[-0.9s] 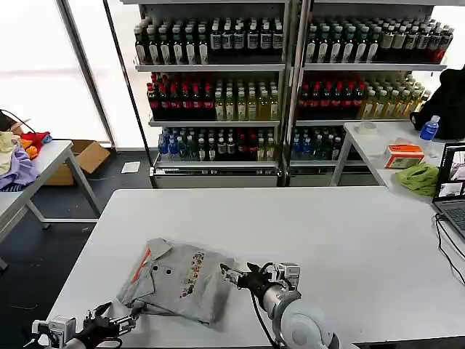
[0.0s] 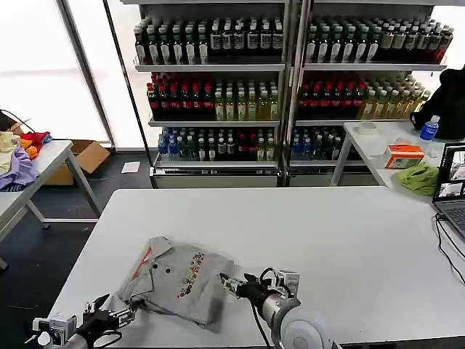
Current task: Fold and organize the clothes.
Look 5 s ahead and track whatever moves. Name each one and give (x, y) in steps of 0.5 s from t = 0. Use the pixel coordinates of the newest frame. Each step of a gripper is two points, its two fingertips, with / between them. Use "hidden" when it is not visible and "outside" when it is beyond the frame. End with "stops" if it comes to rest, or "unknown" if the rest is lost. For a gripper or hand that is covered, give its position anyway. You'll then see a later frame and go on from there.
folded gray polo shirt: (177, 281) (177, 281) (177, 281) (177, 281) (179, 280) (186, 278) (197, 278) (207, 277) (214, 277) stops
robot's left gripper: (112, 295)/(138, 298) (110, 294)/(136, 297) (112, 293)/(138, 297) (114, 293)/(140, 297) (114, 294)/(140, 297) (116, 290)/(142, 293) (122, 284)/(147, 287) (123, 283)/(149, 285) (133, 287)/(158, 290) (142, 279)/(168, 284) (133, 269)/(159, 273)
robot's right gripper: (233, 272)/(234, 272) (231, 277)/(231, 277) (218, 280)/(241, 280) (214, 279)/(234, 279) (226, 280)/(226, 280) (234, 280)/(234, 280) (252, 280)/(252, 280) (277, 273)/(277, 273) (267, 271)/(290, 269) (257, 276)/(279, 275) (254, 278)/(254, 278)

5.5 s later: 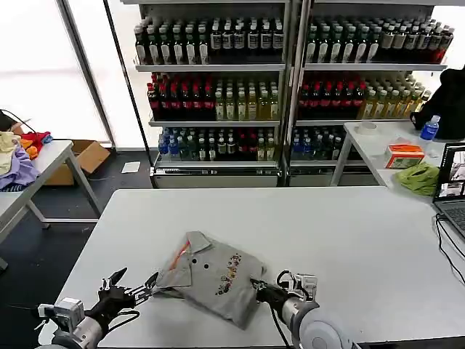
folded gray polo shirt: (214, 278) (236, 273) (256, 263) (263, 262) stops
robot's left gripper: (129, 268)/(155, 271) (129, 267)/(156, 270) (132, 268)/(159, 271) (130, 266)/(157, 268) (130, 268)/(157, 270) (129, 269)/(156, 271) (128, 266)/(155, 268) (115, 243)/(143, 242) (111, 237)/(139, 235) (112, 235)/(140, 234) (110, 233)/(139, 234)
robot's right gripper: (253, 279)/(253, 279) (279, 264)/(279, 264) (285, 247)/(308, 244) (290, 239)/(313, 233) (279, 261)/(304, 254) (280, 271)/(304, 266) (283, 271)/(307, 268) (325, 232)/(353, 230) (355, 227)/(385, 228) (360, 229)/(390, 231) (357, 226)/(387, 229)

